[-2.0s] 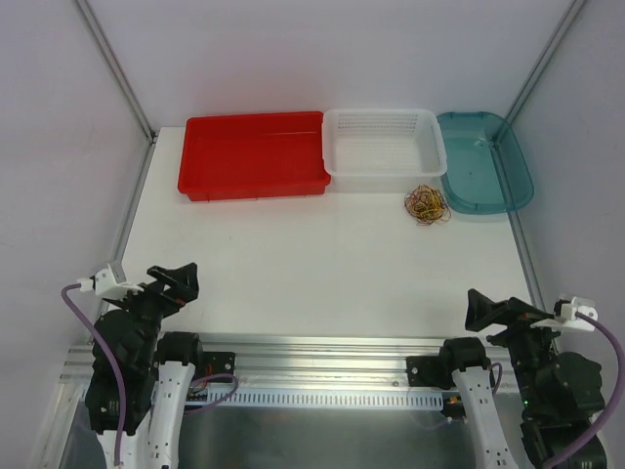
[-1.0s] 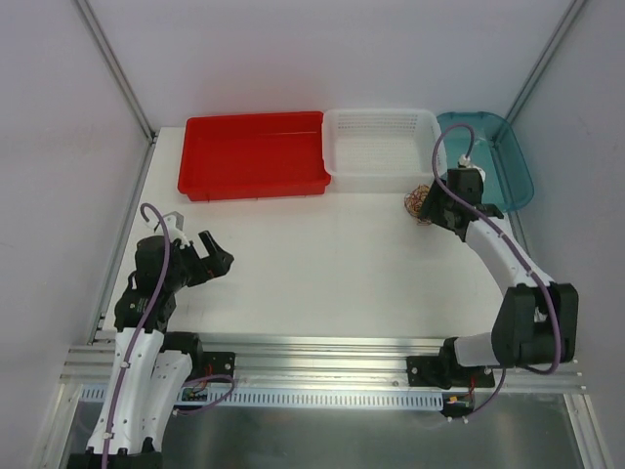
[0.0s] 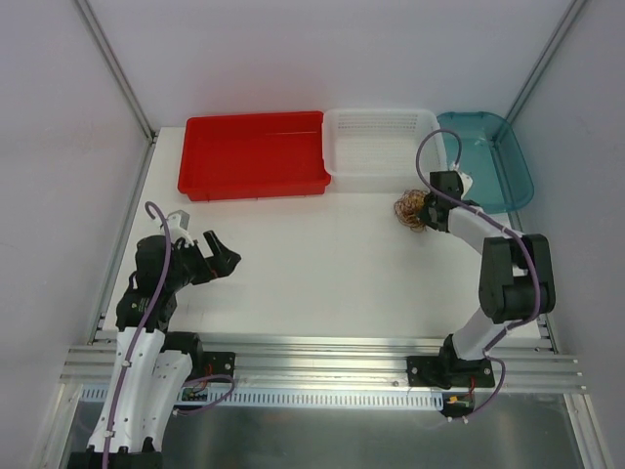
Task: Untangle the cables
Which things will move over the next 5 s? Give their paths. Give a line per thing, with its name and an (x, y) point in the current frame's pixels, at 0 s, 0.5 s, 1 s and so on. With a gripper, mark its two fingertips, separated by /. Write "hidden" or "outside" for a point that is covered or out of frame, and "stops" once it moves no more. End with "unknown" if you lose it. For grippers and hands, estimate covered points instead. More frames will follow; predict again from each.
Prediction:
tangled bundle of thin cables: (414, 210) (352, 244) (330, 291) (332, 285) (337, 263) (339, 265) (339, 289) (347, 297) (368, 279) (400, 264) (432, 251)
thin yellow cable: (414, 209) (353, 243) (332, 289) (332, 284) (337, 260) (341, 260) (343, 286) (351, 293) (372, 273) (404, 258) (436, 247)
robot's left gripper: (210, 262)/(239, 255) (249, 272)/(274, 271) (304, 276)/(332, 280) (318, 274)/(320, 274) (271, 244)/(272, 243) (244, 234)/(246, 234) (278, 288)/(279, 287) (290, 293)/(292, 293) (256, 267)/(257, 266) (220, 255)/(221, 254) (163, 248)/(164, 247)
robot's right gripper: (425, 219)/(425, 219) (371, 243)/(371, 243) (346, 285)/(346, 285) (352, 281)/(352, 281) (407, 251)/(407, 251) (430, 243)/(430, 243) (379, 285)/(401, 279) (345, 295)/(360, 292) (384, 267)/(384, 267) (430, 249)/(430, 249) (479, 227)/(479, 227)

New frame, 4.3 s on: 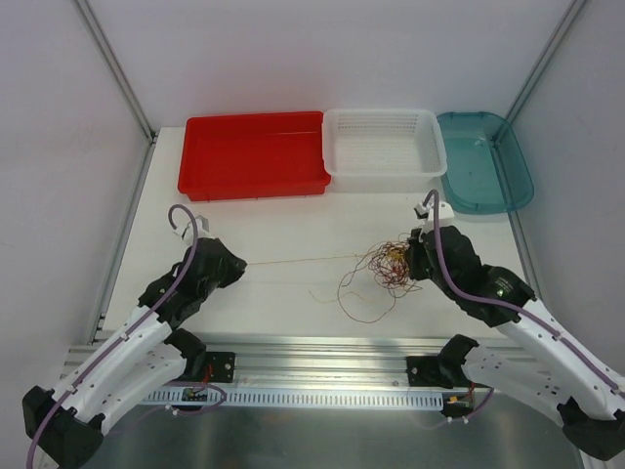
tangled bundle of thin cables: (390, 269) (422, 256) (425, 257) (368, 291) (352, 310) (353, 310) (352, 309) (354, 311) (355, 306) (352, 291) (360, 266)
thin yellow cable: (394, 262) (425, 251) (429, 252) (371, 284) (353, 304) (353, 304) (352, 302) (354, 303) (355, 298) (352, 285) (360, 264)
robot's left gripper: (241, 262)/(242, 261) (183, 234)/(184, 233) (172, 261)/(177, 255) (217, 259)/(240, 249) (259, 269)/(283, 270) (284, 278)/(310, 286) (303, 277)/(327, 287) (321, 273)/(335, 281) (323, 288)/(334, 294) (328, 284)/(329, 284) (279, 233)/(280, 233)
robot's right gripper: (408, 253)/(408, 253) (461, 226)/(461, 226) (443, 245)/(443, 245) (367, 278)/(368, 278) (363, 276)/(386, 268) (342, 298)/(370, 298) (361, 294)/(361, 294) (361, 295)/(361, 295) (363, 292)/(363, 292) (365, 289)/(365, 289) (384, 264)/(384, 264)

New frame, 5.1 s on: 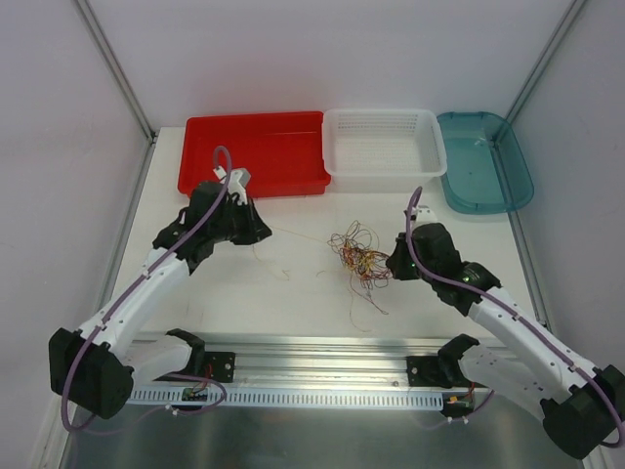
tangled bundle of thin cables: (362, 261) (388, 270) (374, 294) (371, 298) (371, 298) (371, 298) (372, 295) (310, 272) (283, 267) (271, 265) (271, 265)
thin yellow cable: (362, 259) (388, 267) (373, 288) (371, 292) (371, 291) (371, 291) (373, 286) (380, 238) (422, 231) (424, 214) (380, 179)
robot's left gripper: (268, 229)/(269, 229) (227, 226)/(228, 225) (233, 242)/(245, 238) (276, 269)/(306, 268) (333, 274)/(365, 278) (347, 286)/(379, 289) (355, 290)/(357, 290) (288, 266)/(290, 266) (252, 258)/(253, 257) (222, 228)/(257, 224) (183, 231)/(223, 228)
robot's right gripper: (389, 262)/(389, 262) (415, 265)/(415, 265) (372, 292)/(388, 288) (389, 272)/(402, 272) (381, 270)/(387, 269) (383, 268)/(383, 268) (390, 263)/(390, 263) (436, 229)/(436, 229) (464, 198)/(464, 198) (435, 191)/(435, 191) (384, 152)/(384, 152)

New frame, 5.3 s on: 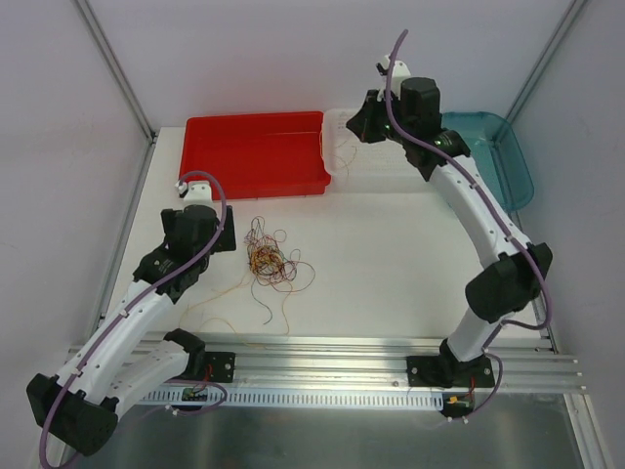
tangled bundle of thin cables: (271, 265) (271, 265) (271, 265) (271, 265) (276, 265) (295, 264) (299, 263) (306, 254) (322, 262) (335, 271) (337, 274)
thin yellow cable: (343, 153) (303, 142) (289, 155) (275, 167) stops
robot's left gripper: (185, 232)/(225, 230) (188, 232)/(227, 232) (208, 239)/(245, 241) (234, 253)/(266, 256) (256, 263)/(264, 263) (286, 262)/(288, 262) (287, 260)/(289, 260) (277, 246)/(278, 246) (264, 243)/(265, 243) (262, 270)/(278, 268) (265, 270)/(288, 270)
robot's right gripper: (348, 124)/(348, 124) (295, 121)/(308, 119) (310, 171)/(332, 167) (308, 250)/(329, 242) (296, 277)/(317, 267) (300, 270)/(321, 263) (311, 266)/(311, 266) (358, 251)/(358, 251) (403, 245)/(403, 245) (394, 266)/(394, 266) (392, 275)/(392, 275)

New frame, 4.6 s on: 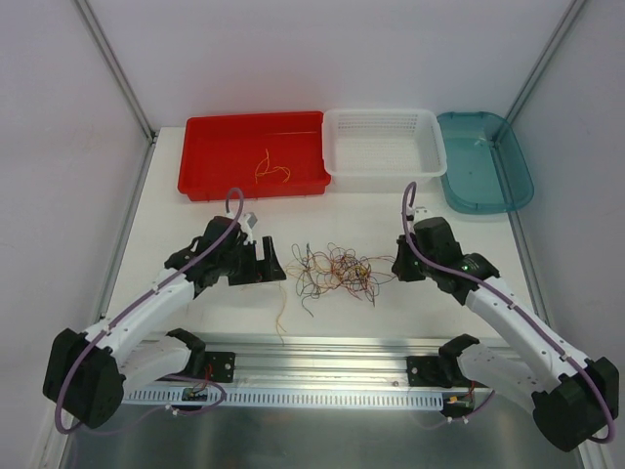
tangled bundle of thin cables: (337, 274) (337, 275) (336, 275) (332, 271) (343, 255) (378, 270) (395, 278) (395, 278) (394, 278) (382, 271) (368, 265)
robot's left gripper: (259, 278)/(285, 275) (266, 268)/(287, 268) (285, 260)/(298, 262) (281, 249)/(282, 249) (226, 216)/(227, 216) (249, 243)/(254, 242) (286, 263)/(313, 266) (305, 263)/(323, 271) (314, 262)/(327, 274) (317, 269)/(318, 270) (263, 209)/(264, 209)
robot's right gripper: (393, 269)/(393, 269) (390, 275)/(391, 275) (386, 274)/(386, 274) (391, 273)/(391, 273) (409, 246)/(409, 246) (405, 269)/(421, 270) (398, 271)/(427, 272) (391, 279)/(420, 279) (388, 279)/(417, 278) (387, 284)/(417, 285) (409, 291)/(409, 291)

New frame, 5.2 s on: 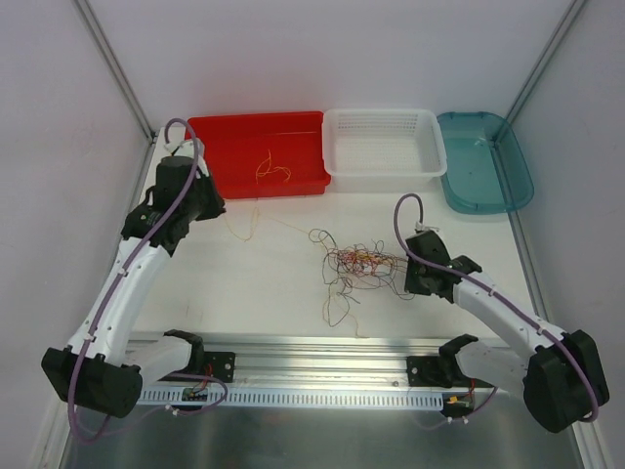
tangled bundle of thin cables: (356, 267) (362, 270) (363, 271) (363, 271) (363, 271) (363, 271) (363, 271) (371, 266) (348, 259) (353, 270) (364, 279)
robot's left gripper: (221, 201)/(223, 200) (220, 223)/(221, 222) (246, 245)/(247, 245) (245, 244)/(246, 244) (244, 246)/(245, 246) (241, 245)/(242, 245) (234, 246)/(236, 246) (229, 250)/(230, 250) (218, 262)/(219, 262) (247, 246)/(277, 251) (314, 255)/(337, 266)
robot's right gripper: (411, 287)/(411, 287) (419, 276)/(422, 277) (385, 261)/(408, 261) (368, 268)/(385, 267) (404, 265)/(422, 265) (412, 291)/(427, 292) (415, 289)/(428, 290) (430, 258)/(430, 258) (441, 186)/(441, 186) (365, 231)/(365, 231) (356, 241)/(356, 241)

